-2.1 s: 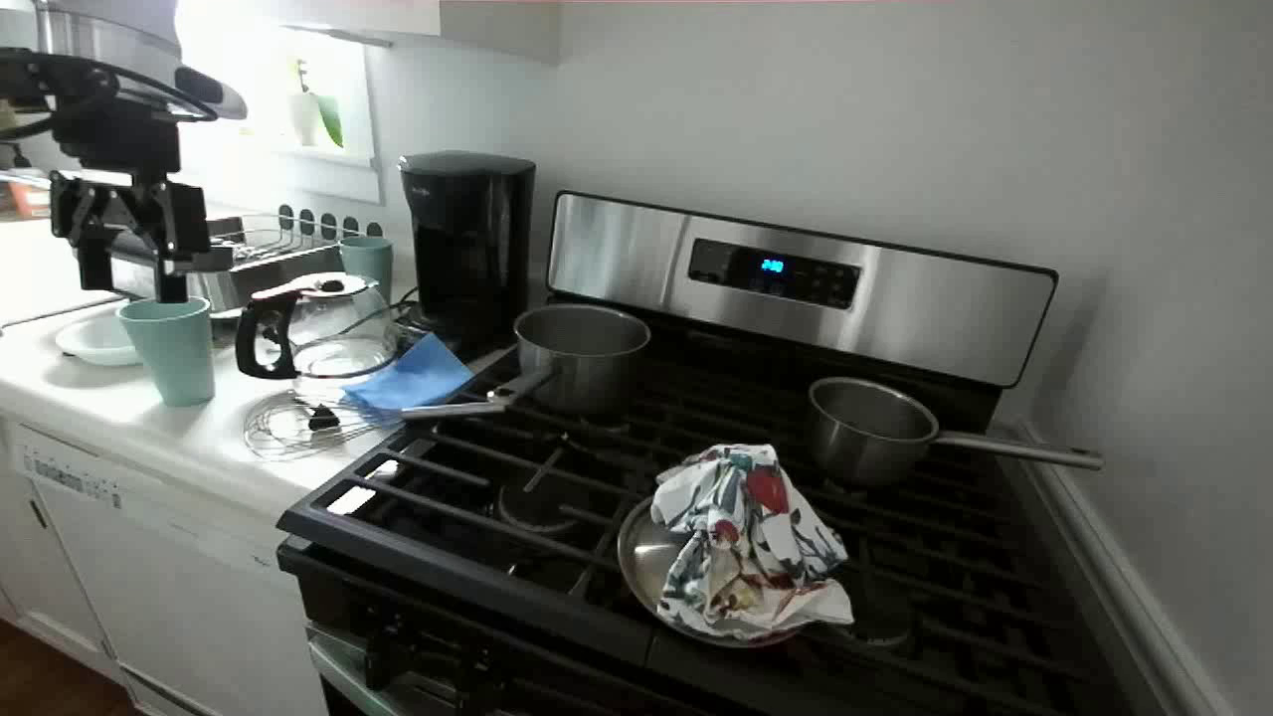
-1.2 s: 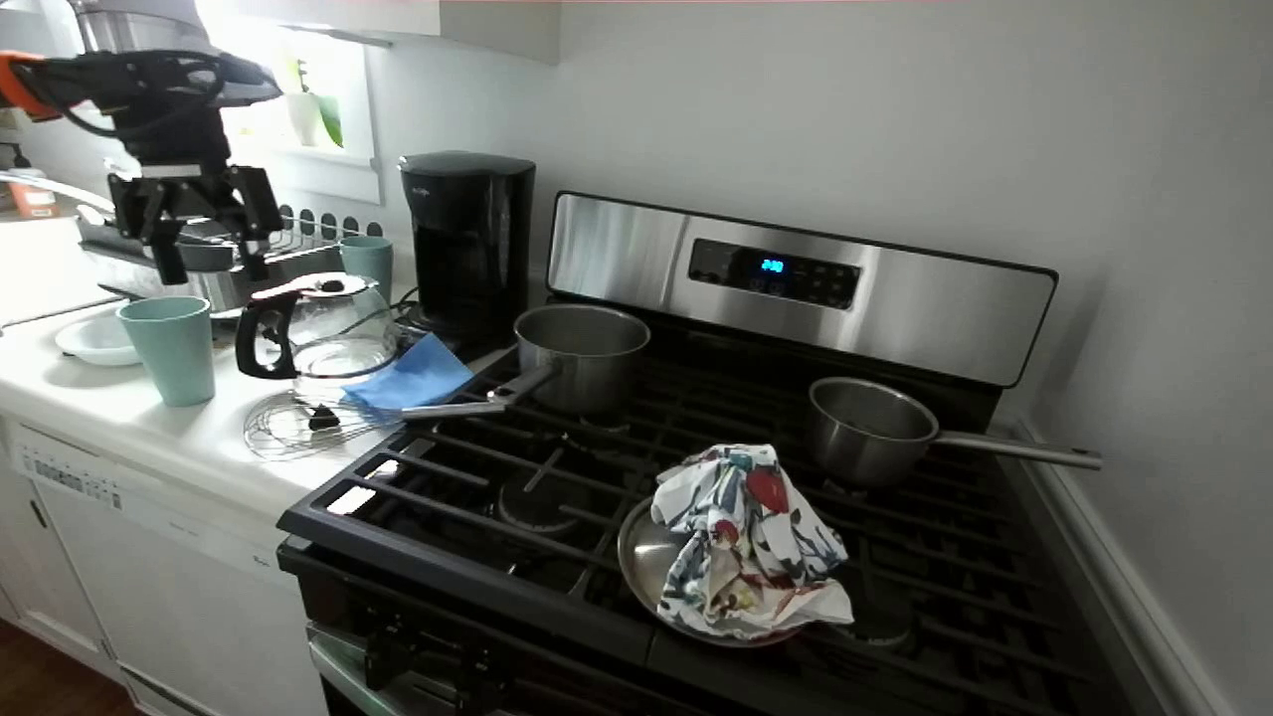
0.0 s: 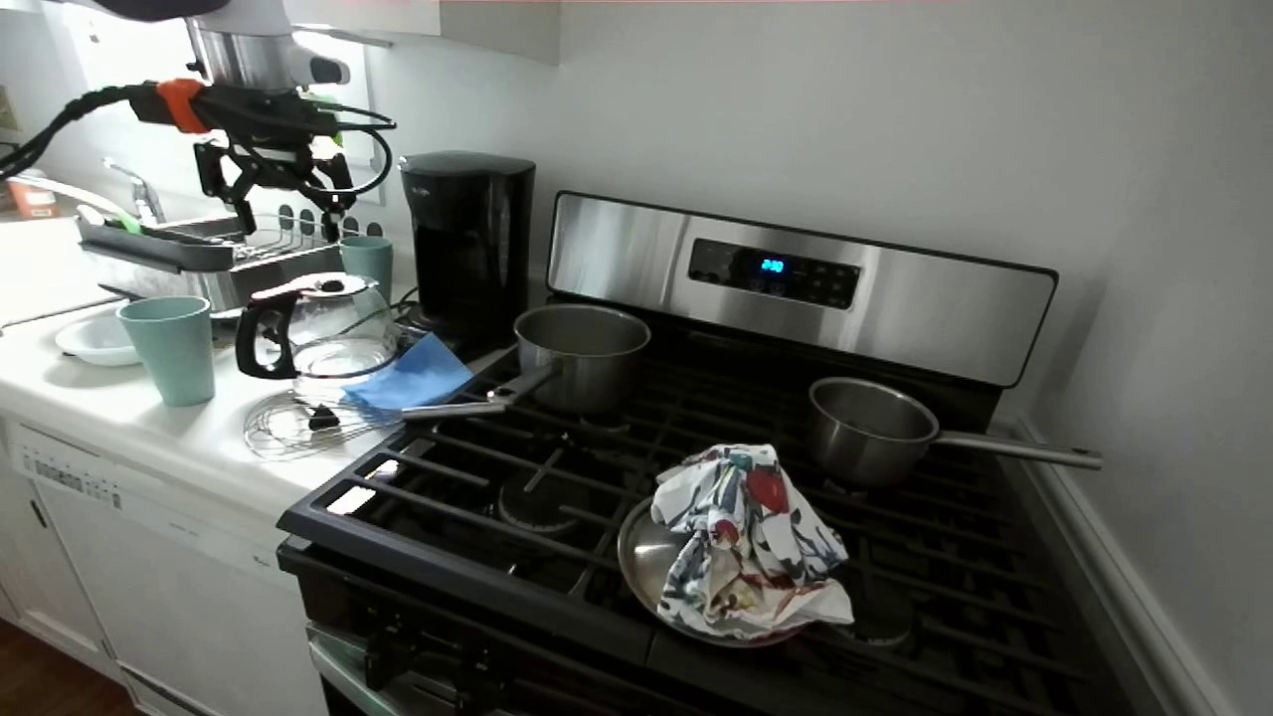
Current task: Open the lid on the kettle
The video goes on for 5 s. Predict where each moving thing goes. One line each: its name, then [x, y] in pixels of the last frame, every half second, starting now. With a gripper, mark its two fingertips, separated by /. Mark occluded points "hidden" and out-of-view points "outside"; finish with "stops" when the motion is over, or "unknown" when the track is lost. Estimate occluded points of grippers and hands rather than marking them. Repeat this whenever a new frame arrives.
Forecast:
gripper: [332, 241]/[254, 234] [337, 233]/[260, 221] [346, 242]/[272, 230] [356, 259]/[286, 245] [363, 274]/[297, 260] [361, 280]/[295, 264] [365, 280]/[300, 264] [362, 280]/[296, 263] [353, 290]/[286, 272] [353, 291]/[287, 272] [350, 283]/[283, 261]

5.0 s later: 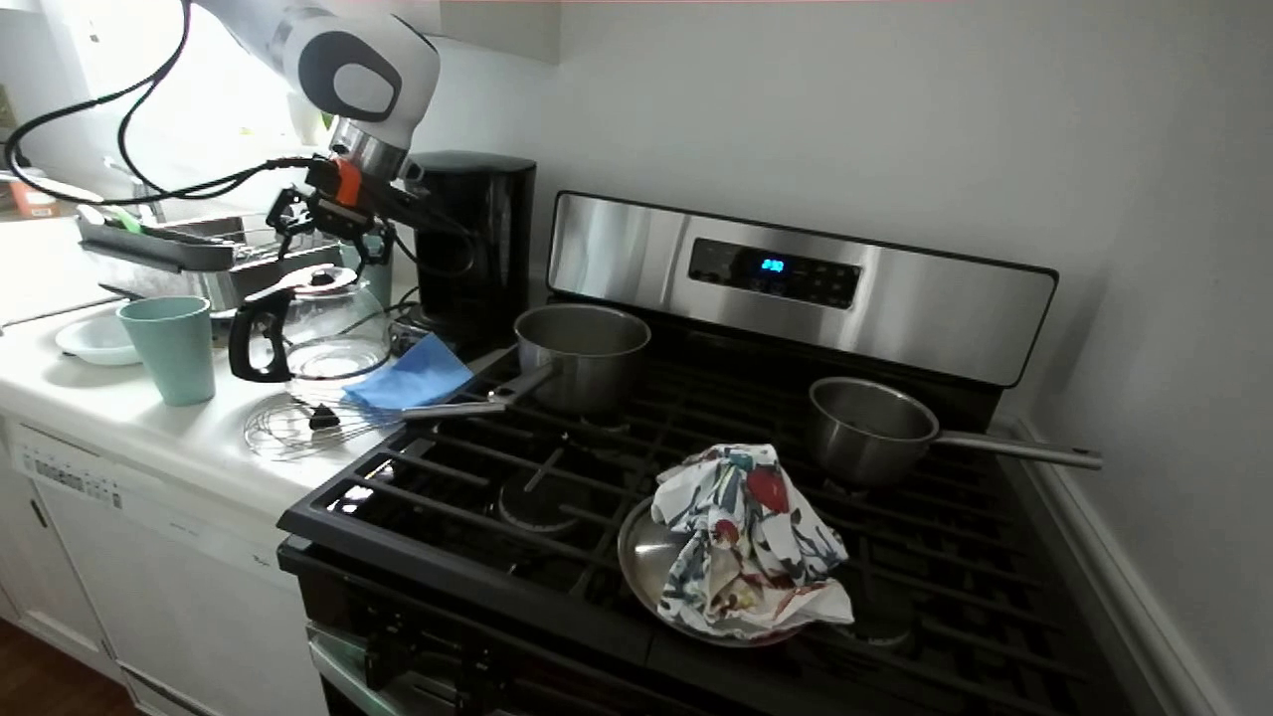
gripper: [350, 283]/[283, 261] [346, 281]/[279, 256] [334, 277]/[266, 248] [332, 260]/[261, 231] [326, 191]/[248, 163] [346, 204]/[271, 184] [349, 245]/[279, 227] [348, 261]/[279, 244] [352, 276]/[283, 260] [366, 279]/[301, 267] [359, 283]/[292, 270]

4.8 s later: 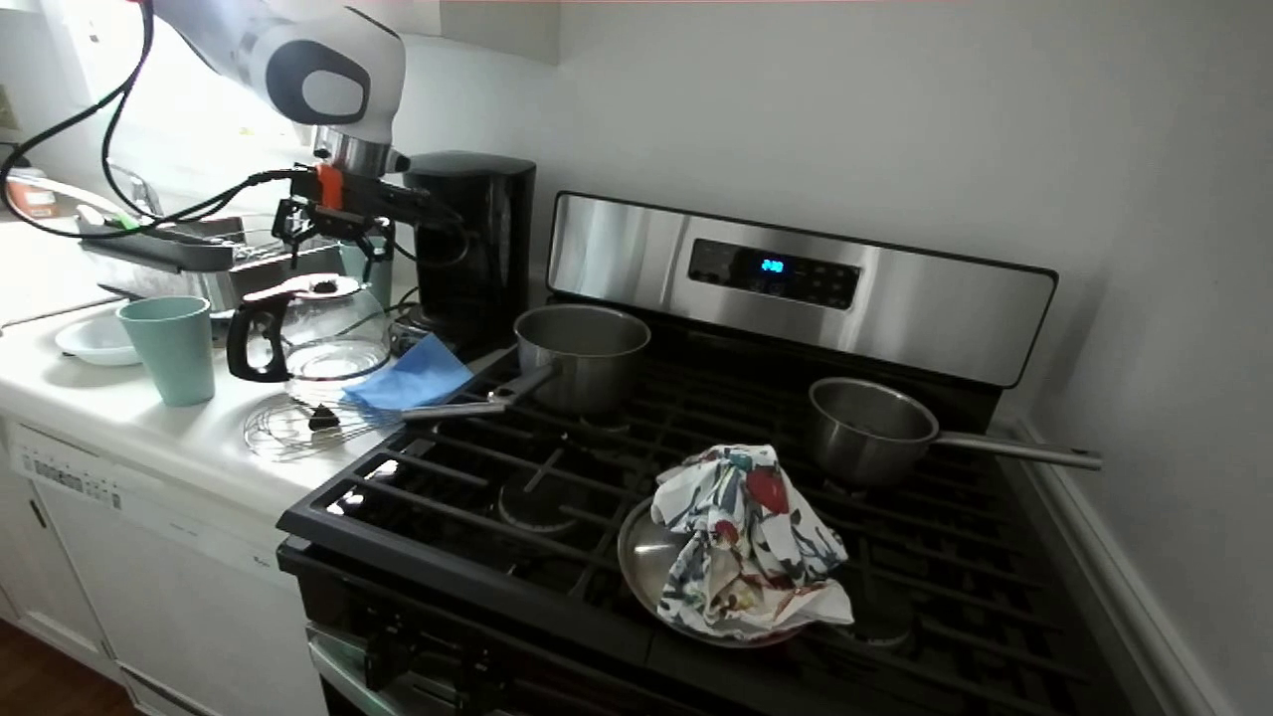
hinged kettle lid: [320, 286] [318, 286] [316, 286] [313, 280] [306, 270] [300, 262] [292, 255] [283, 250] [274, 246] [259, 245] [238, 245]
gripper: [362, 281]/[296, 268] [355, 286]/[288, 271] [350, 293]/[282, 275] [345, 291]/[278, 269] [333, 280]/[266, 252] [323, 276]/[254, 244] [322, 261]/[253, 227] [306, 257]/[235, 219] [292, 250]/[219, 211] [268, 237]/[189, 197] [245, 232]/[163, 188]

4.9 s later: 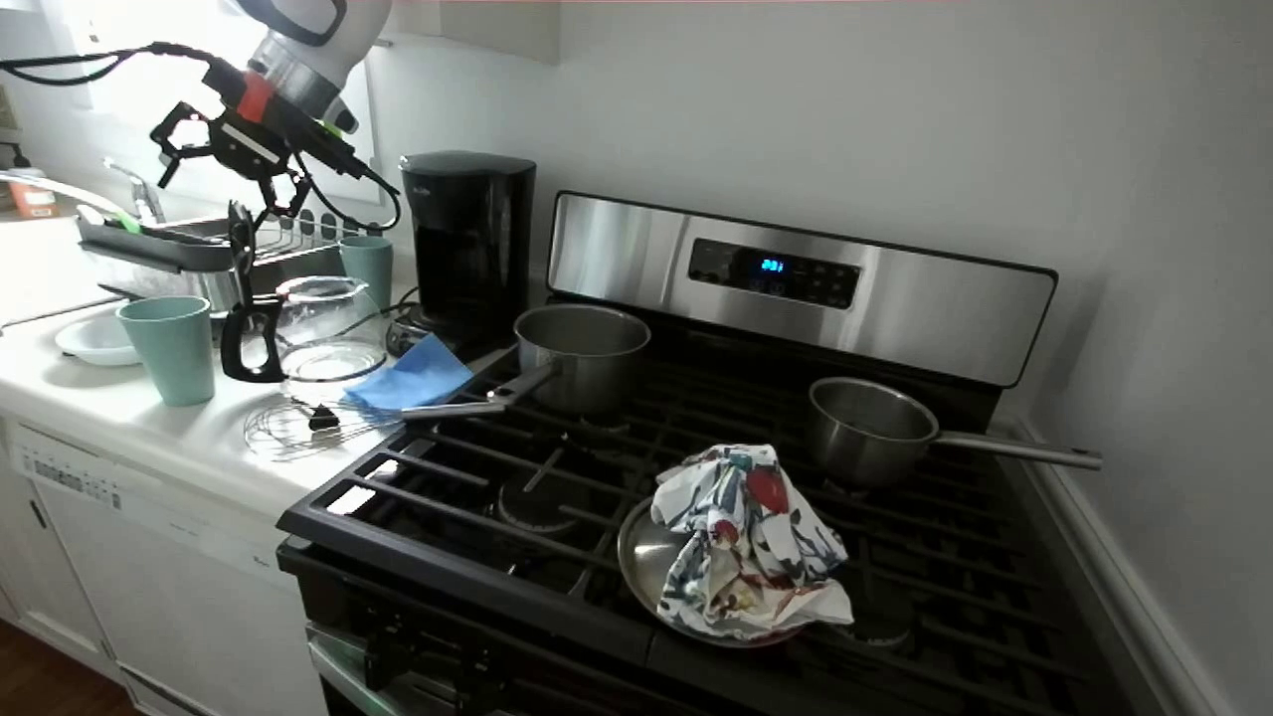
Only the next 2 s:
hinged kettle lid: [241, 245] [224, 245] [209, 251] stops
gripper: [248, 232]/[166, 189] [232, 231]/[148, 186] [230, 231]/[146, 185] [282, 206]/[198, 172] [308, 152]/[226, 129]

